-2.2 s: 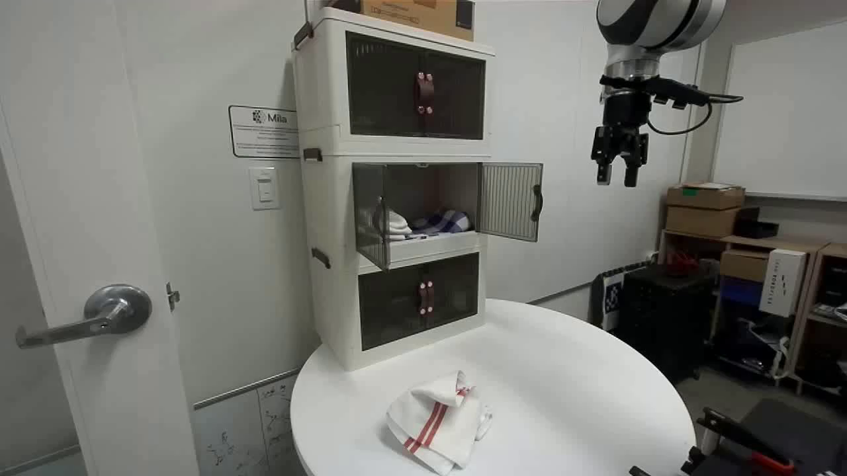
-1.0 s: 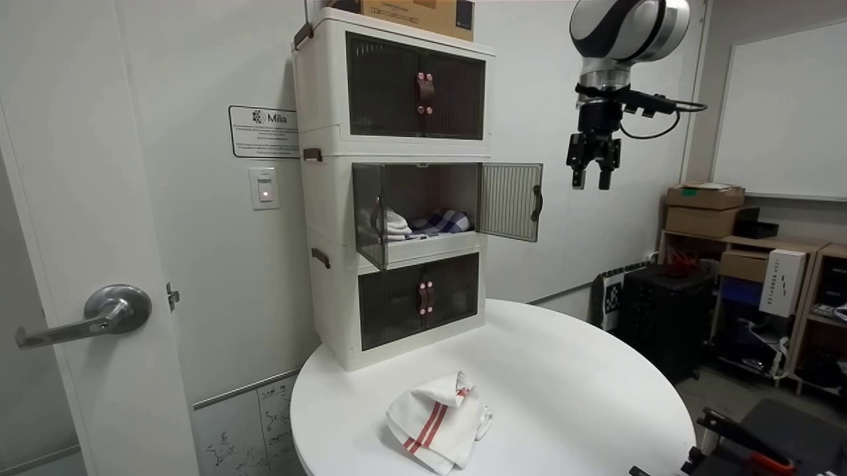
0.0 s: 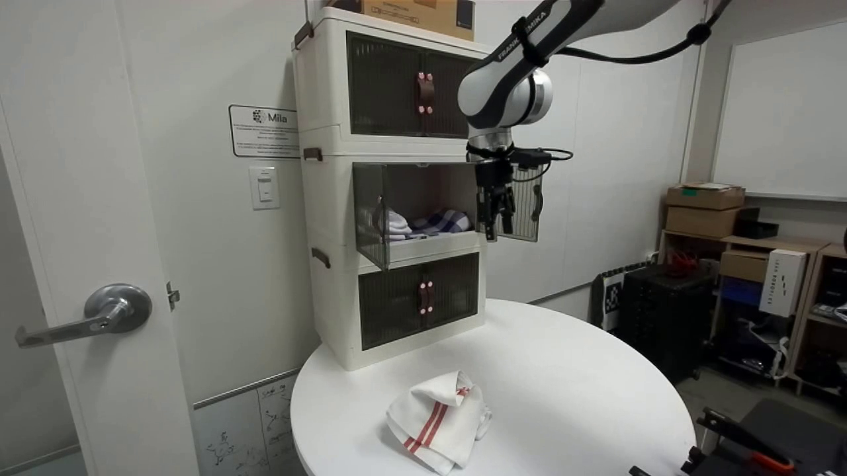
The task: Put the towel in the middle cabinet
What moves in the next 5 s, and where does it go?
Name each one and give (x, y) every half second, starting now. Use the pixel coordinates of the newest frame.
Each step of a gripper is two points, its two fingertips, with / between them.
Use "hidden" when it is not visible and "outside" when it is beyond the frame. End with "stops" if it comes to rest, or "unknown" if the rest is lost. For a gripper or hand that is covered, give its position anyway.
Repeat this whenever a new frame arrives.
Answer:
gripper: (510, 233)/(495, 242) (484, 245)/(471, 258) (466, 248)/(454, 261) (457, 238)/(443, 250) (457, 245)/(444, 258) (451, 314)/(442, 340) (447, 348)/(442, 383) (446, 358)/(440, 392) (453, 372)/(450, 405) (451, 381)/(450, 402) (444, 384)/(443, 387)

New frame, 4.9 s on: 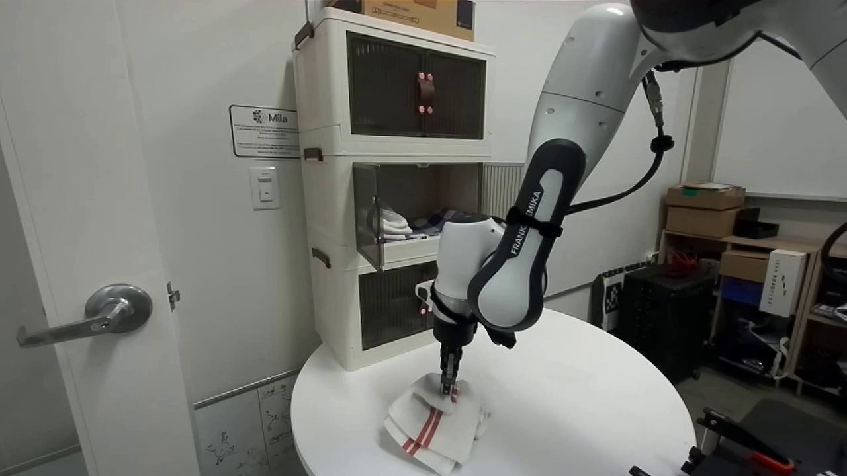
white towel with red stripes: (433, 422) (428, 389) (430, 345) (437, 305) (446, 279) (451, 255) (458, 229) (455, 214) stops
gripper: (445, 387)/(445, 393) (442, 356)/(441, 359) (444, 321)/(443, 323) (453, 280)/(452, 282) (459, 257)/(457, 259) (464, 235)/(462, 237) (472, 209)/(470, 210) (470, 195)/(468, 196) stops

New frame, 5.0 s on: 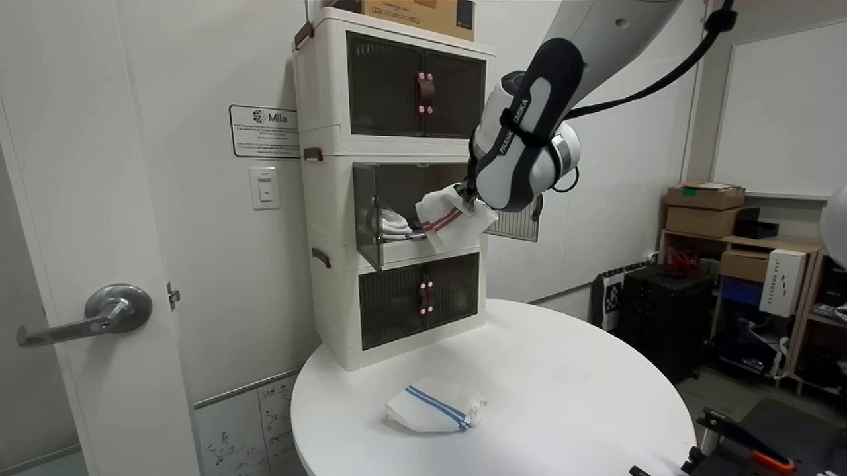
white towel with red stripes: (454, 218) (448, 222) (446, 217) (448, 213) (443, 209) (438, 206) (434, 207) (432, 212) (433, 215) stops
gripper: (469, 198)/(467, 199) (462, 202)/(460, 204) (460, 196)/(458, 197) (465, 191)/(463, 193) (460, 188)/(457, 189) (454, 183)/(451, 184) (449, 185)/(446, 186) (445, 192)/(443, 193) (446, 197)/(444, 198) (443, 206)/(441, 207) (445, 213)/(443, 213)

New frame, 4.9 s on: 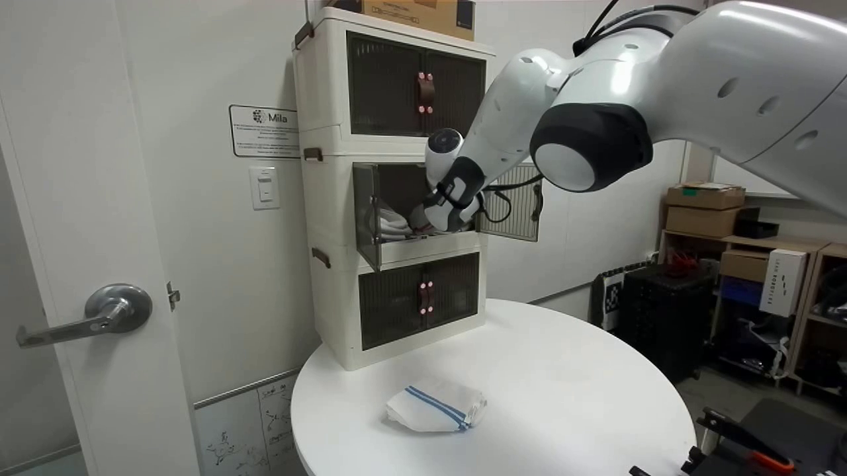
gripper: (445, 212)/(443, 213) (442, 217)/(440, 218) (440, 221)/(438, 222) (436, 223)/(434, 223) (440, 222)/(424, 224) (445, 218)/(418, 221) (448, 211)/(421, 215) (447, 203)/(420, 209) (452, 211)/(425, 220) (464, 207)/(436, 211) (488, 210)/(460, 216)

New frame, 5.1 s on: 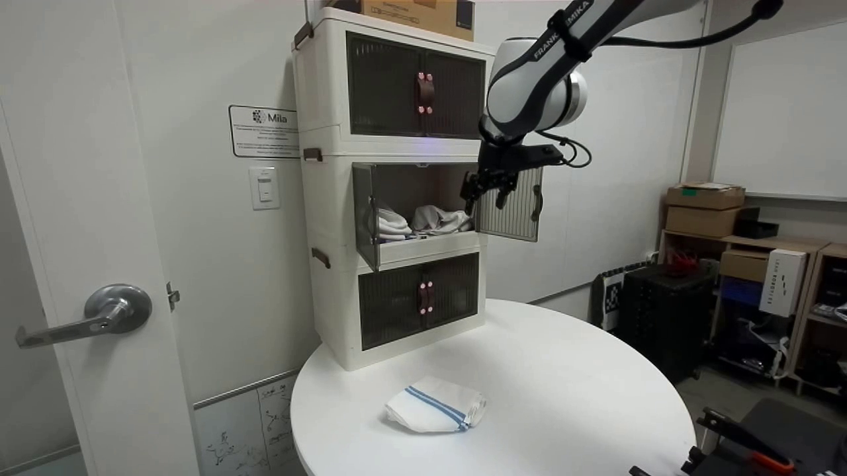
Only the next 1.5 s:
gripper: (497, 208)/(469, 215) (512, 191)/(485, 203) (517, 182)/(486, 193) (519, 183)/(487, 193)

